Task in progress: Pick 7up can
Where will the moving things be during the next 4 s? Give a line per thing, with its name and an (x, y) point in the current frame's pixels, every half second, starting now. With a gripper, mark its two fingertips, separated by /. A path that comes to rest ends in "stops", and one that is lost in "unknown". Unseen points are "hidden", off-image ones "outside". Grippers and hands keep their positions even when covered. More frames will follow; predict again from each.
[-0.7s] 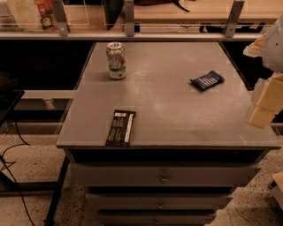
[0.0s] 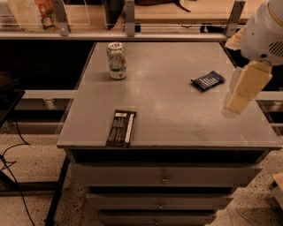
white and green 7up can: (117, 61) (117, 61) (117, 61) (117, 61) (117, 61) (117, 61) (116, 61) (115, 59) (113, 55)
robot gripper: (229, 115)/(226, 102) (196, 100)/(195, 88) (162, 84)/(163, 74) (134, 73)/(136, 64) (121, 71)/(124, 62) (113, 70)/(117, 61) (108, 68)/(112, 59) (104, 63)/(109, 57) (102, 58)/(107, 52)

